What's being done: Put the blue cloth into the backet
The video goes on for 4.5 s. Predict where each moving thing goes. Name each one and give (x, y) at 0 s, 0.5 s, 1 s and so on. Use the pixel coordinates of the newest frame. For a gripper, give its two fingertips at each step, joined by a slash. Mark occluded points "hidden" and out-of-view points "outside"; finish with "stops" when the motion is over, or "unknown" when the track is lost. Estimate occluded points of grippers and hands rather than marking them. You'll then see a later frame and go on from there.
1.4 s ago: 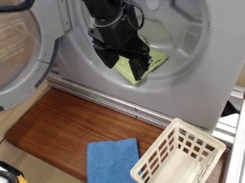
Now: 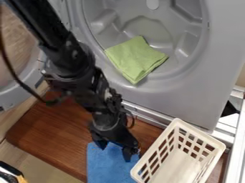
blue cloth: (113, 163) (113, 164) (113, 165) (118, 160) (128, 151) (148, 146) (188, 164) (185, 171) (183, 169) (183, 166)
black robot gripper: (103, 149)/(127, 161) (107, 151)/(126, 160) (112, 154)/(124, 160) (118, 147)/(128, 151) (126, 132)/(136, 136) (145, 122)/(155, 128) (188, 143)/(198, 149) (180, 155)/(189, 161) (174, 155)/(192, 166) (171, 147)/(198, 163)

